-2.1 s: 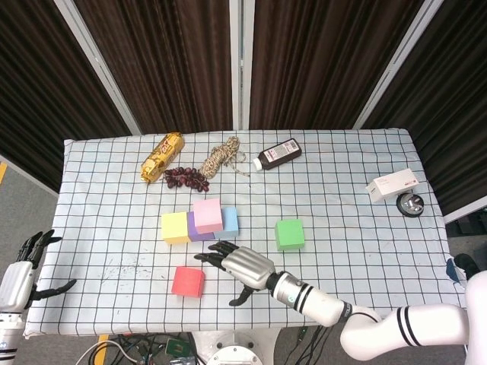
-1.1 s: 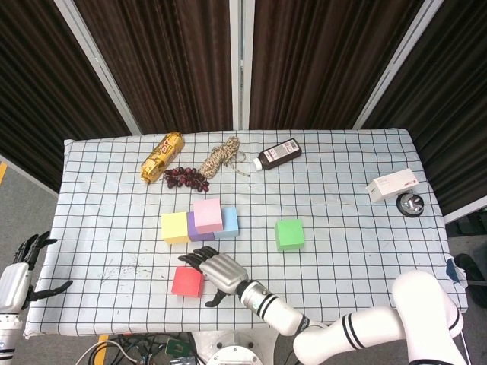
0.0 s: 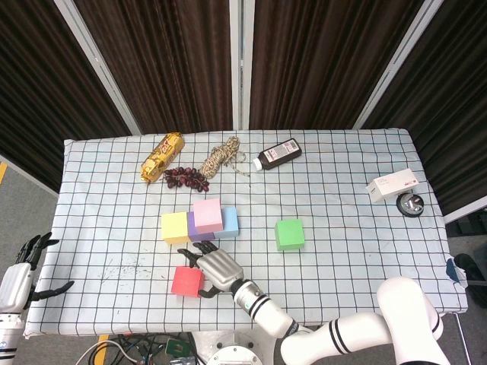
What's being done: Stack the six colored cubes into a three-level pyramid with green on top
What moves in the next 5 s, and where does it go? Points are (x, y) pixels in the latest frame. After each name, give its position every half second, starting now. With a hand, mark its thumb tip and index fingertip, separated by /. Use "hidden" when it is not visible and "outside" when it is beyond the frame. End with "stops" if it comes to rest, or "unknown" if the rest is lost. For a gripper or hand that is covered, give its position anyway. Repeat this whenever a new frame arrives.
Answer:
red cube: (188, 281) (186, 284) (186, 284) (186, 282) (180, 270) (170, 246) (160, 228) (161, 220) (165, 219) stops
right hand: (199, 292)/(178, 251) (198, 299)/(174, 252) (197, 305)/(172, 259) (193, 297)/(171, 254) (188, 285)/(166, 240) (180, 263)/(154, 214) (169, 244)/(140, 196) (169, 234)/(142, 188) (172, 232)/(146, 188) stops

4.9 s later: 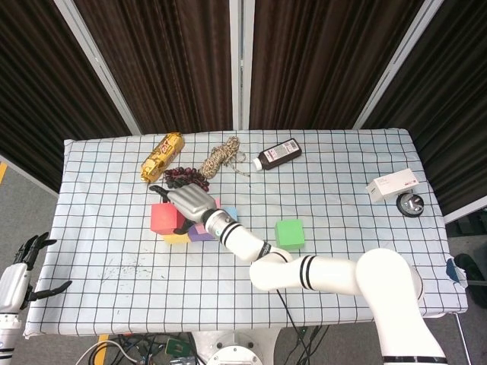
red cube: (167, 219) (169, 220) (170, 220) (173, 219) (175, 219) (175, 219) (174, 219) (177, 218) stops
right hand: (174, 231)/(149, 188) (175, 232)/(150, 189) (176, 232)/(152, 190) (179, 231)/(154, 189) (181, 231)/(155, 188) (179, 231)/(155, 188) (177, 229)/(153, 186) (179, 227)/(156, 184) (181, 228)/(159, 185) stops

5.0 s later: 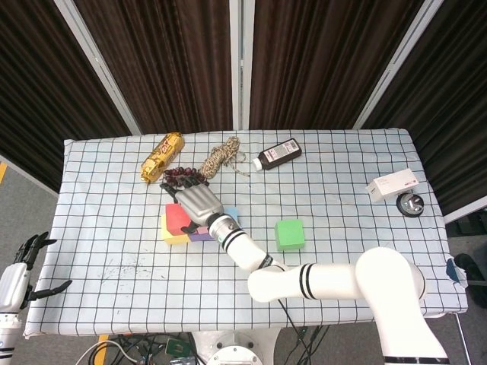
left hand: (72, 281)/(56, 240) (72, 281)/(56, 240) (72, 281)/(56, 240) (72, 281)/(56, 241) (72, 281)/(56, 241) (72, 281)/(56, 241) (72, 280)/(58, 240) (77, 280)/(63, 239) (80, 279)/(67, 238) stops
right hand: (181, 229)/(160, 186) (180, 230)/(160, 186) (182, 230)/(161, 186) (182, 230)/(162, 186) (183, 230)/(163, 186) (184, 230)/(163, 187) (193, 231)/(171, 186) (238, 227)/(218, 179) (285, 236)/(267, 186) (299, 250)/(281, 204) (294, 250)/(277, 208)

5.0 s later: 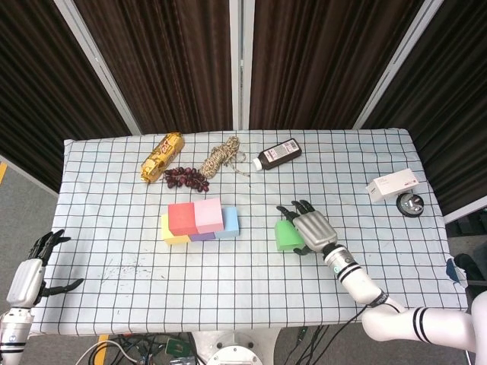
green cube: (289, 235) (249, 213) (206, 206) (190, 211) stops
right hand: (294, 250)/(277, 208) (253, 228)/(231, 179) (212, 220)/(182, 169) (195, 223)/(166, 175) (193, 222)/(168, 172) (191, 221)/(168, 171) stops

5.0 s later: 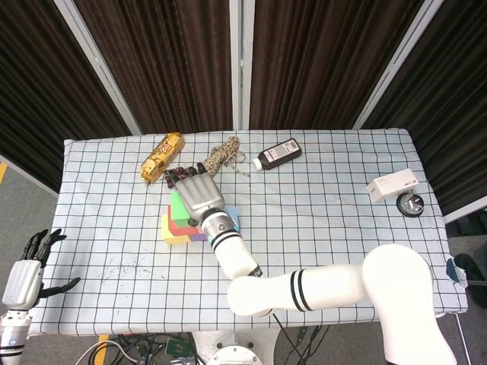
right hand: (188, 221)/(167, 171) (189, 221)/(168, 171) (189, 221)/(167, 172) (189, 224)/(165, 174) (223, 213)/(204, 162) (245, 214)/(232, 167) (250, 219)/(239, 175) (243, 220)/(233, 177) (239, 220)/(230, 178) stops

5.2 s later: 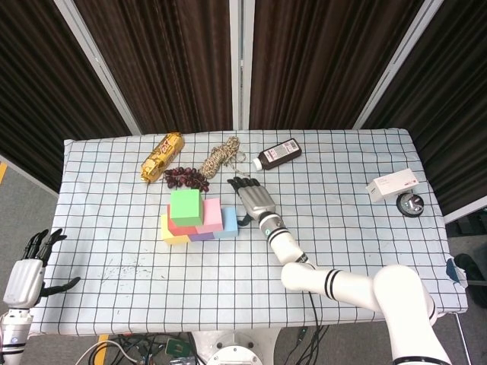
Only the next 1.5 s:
left hand: (80, 278)/(66, 236) (80, 278)/(66, 236) (79, 277)/(66, 236) (72, 272)/(54, 230)
right hand: (237, 222)/(228, 181) (237, 222)/(228, 180) (252, 220)/(241, 176) (310, 238)/(301, 191)

